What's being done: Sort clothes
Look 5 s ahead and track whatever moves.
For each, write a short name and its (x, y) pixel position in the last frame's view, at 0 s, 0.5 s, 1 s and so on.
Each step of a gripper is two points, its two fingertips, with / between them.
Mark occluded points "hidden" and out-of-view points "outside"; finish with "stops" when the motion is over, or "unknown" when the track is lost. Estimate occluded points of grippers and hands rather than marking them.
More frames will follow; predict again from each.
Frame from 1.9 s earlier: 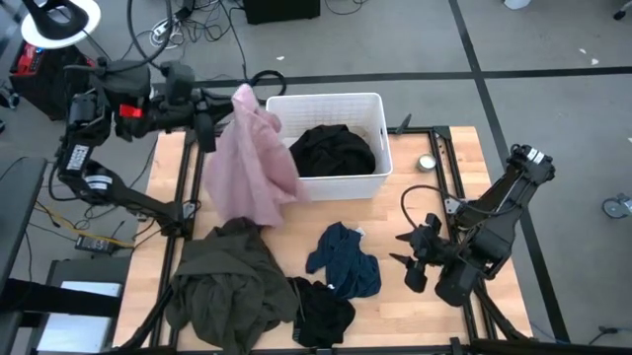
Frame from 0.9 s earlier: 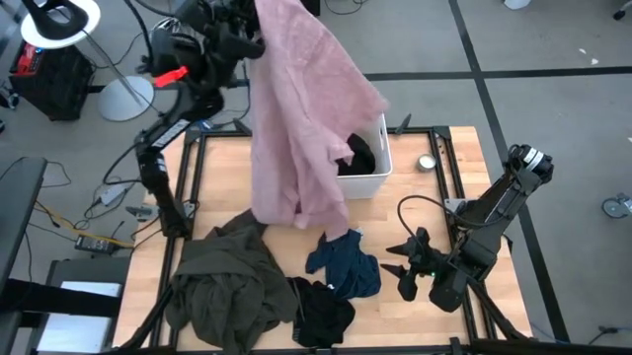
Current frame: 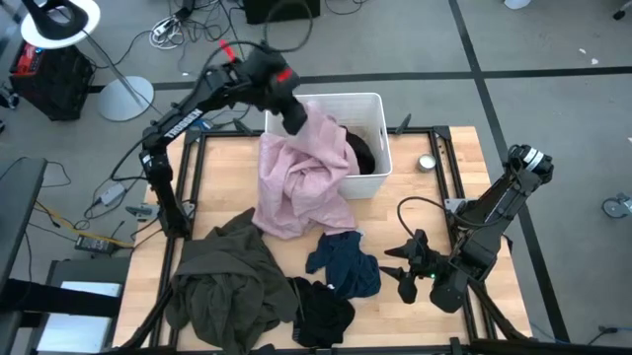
pink garment: (305, 176) (305, 179) (305, 179) (305, 179) (305, 179) (305, 179) (305, 179) (305, 179) (306, 179) (306, 170) (306, 160)
robot's left gripper: (305, 110)/(305, 110) (299, 136)/(302, 141) (287, 117)/(291, 123) (253, 129)/(256, 136) (241, 163)/(245, 169) (245, 191)/(253, 201) (261, 203)/(270, 212) (271, 211)/(281, 218) (276, 212)/(288, 218) (278, 220)/(278, 220) (280, 203)/(280, 203)

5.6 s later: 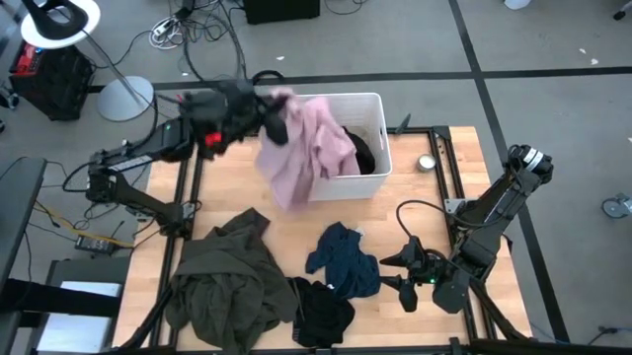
pink garment: (306, 148) (328, 129) (340, 130) (337, 136) (327, 140) stops
robot's left gripper: (286, 92)/(286, 92) (319, 48)/(319, 48) (323, 84)/(323, 84) (320, 138)/(320, 138) (302, 156)/(304, 157) (302, 139)/(308, 147) (294, 129)/(300, 138) (295, 120)/(304, 129) (296, 130)/(305, 141) (296, 111)/(304, 123) (266, 123)/(272, 137)
robot's right gripper: (377, 278)/(380, 263) (376, 279)/(379, 264) (376, 279)/(379, 264) (376, 278)/(379, 263) (375, 280)/(378, 265) (375, 280)/(378, 265) (375, 284)/(378, 270) (386, 297)/(386, 281) (386, 297)/(387, 282) (368, 272)/(372, 259) (354, 247)/(360, 235)

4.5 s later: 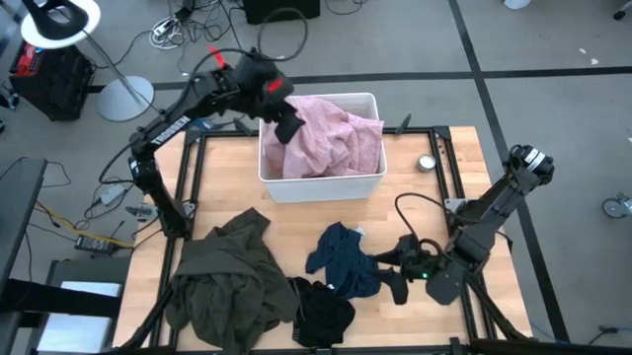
navy blue garment: (346, 262) (346, 262) (346, 262) (346, 262) (346, 262) (344, 255) (336, 230) (313, 160) (325, 117) (319, 136) (316, 152)
robot's left gripper: (296, 111)/(304, 123) (266, 123)/(272, 137) (253, 145)/(258, 160) (234, 181)/(235, 194) (237, 192)/(238, 207) (251, 200)/(249, 215) stops
robot's right gripper: (368, 272)/(372, 259) (354, 247)/(360, 235) (346, 244)/(351, 232) (348, 247)/(350, 230) (338, 258)/(340, 243) (337, 253)/(337, 252) (328, 203)/(328, 202) (324, 114)/(325, 114) (336, 48)/(337, 48) (330, 89)/(330, 89) (320, 146)/(320, 146)

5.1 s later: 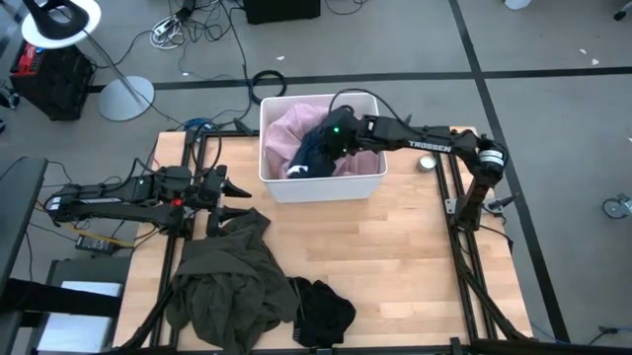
navy blue garment: (316, 154) (330, 156) (333, 151) stops
small black garment: (321, 313) (321, 313) (321, 313) (321, 313) (321, 313) (321, 313) (321, 313) (321, 313) (321, 313) (320, 298) (318, 260)
robot's left gripper: (252, 196)/(250, 211) (252, 196)/(250, 211) (252, 196)/(250, 211) (252, 200)/(249, 215) (250, 212)/(244, 227) (250, 199)/(242, 216) (250, 199)/(244, 217) (241, 189)/(239, 207) stops
robot's right gripper: (320, 149)/(320, 149) (334, 156)/(334, 155) (334, 146)/(339, 140) (339, 149)/(345, 141) (332, 222)/(336, 213) (331, 258)/(335, 250) (328, 284)/(331, 278) (331, 297)/(333, 291) (321, 301)/(323, 293) (319, 297)/(319, 296) (316, 254)/(316, 254)

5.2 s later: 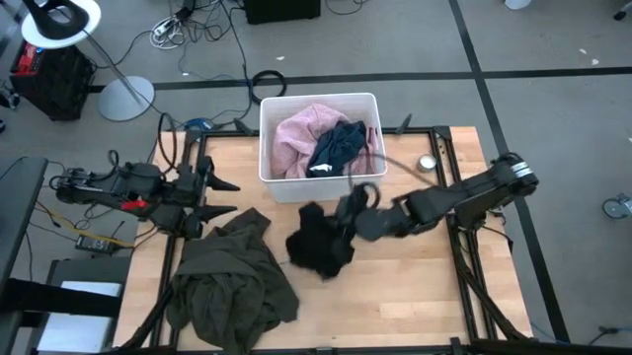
small black garment: (317, 243) (324, 172) (333, 105) (336, 131) (337, 147) stops
robot's left gripper: (240, 189)/(238, 207) (238, 167)/(241, 183) (243, 166)/(249, 181) (238, 153)/(246, 165) (237, 151)/(246, 162) (237, 151)/(246, 162) (243, 160)/(249, 171) (233, 179)/(233, 180) (232, 220)/(232, 220) (233, 240)/(233, 241) (237, 222)/(240, 233)
robot's right gripper: (321, 221)/(321, 221) (327, 134)/(327, 134) (335, 60)/(335, 60) (332, 103)/(332, 103) (335, 155)/(335, 155) (332, 139)/(336, 135) (354, 142)/(357, 135) (355, 176)/(357, 170) (343, 213)/(346, 208) (340, 224)/(343, 219) (341, 226)/(344, 220)

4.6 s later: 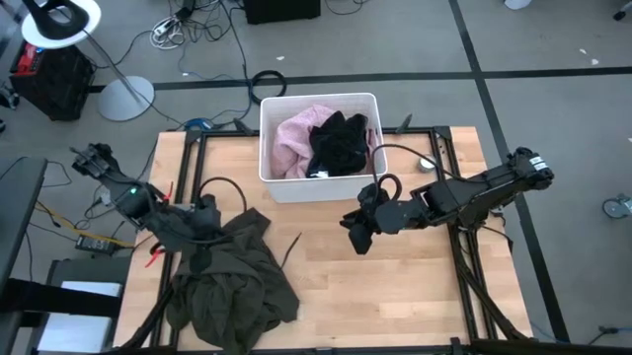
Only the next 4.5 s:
dark olive garment: (231, 285) (231, 285) (231, 285) (231, 285) (236, 288) (258, 282) (272, 269) (283, 243) (298, 217) (313, 192)
robot's left gripper: (234, 239)/(234, 240) (238, 222)/(241, 233) (228, 260)/(227, 271) (221, 262)/(216, 273) (244, 273)/(241, 284) (268, 267)/(268, 268) (286, 234)/(286, 235) (300, 170)/(300, 171) (275, 46)/(276, 47) (318, 47)/(319, 49)
robot's right gripper: (340, 223)/(343, 218) (341, 227)/(344, 221) (343, 229)/(345, 222) (340, 226)/(343, 220) (339, 229)/(341, 224) (342, 240)/(344, 233) (356, 263)/(357, 258) (369, 277)/(371, 272) (366, 269)/(369, 265) (359, 249)/(362, 247)

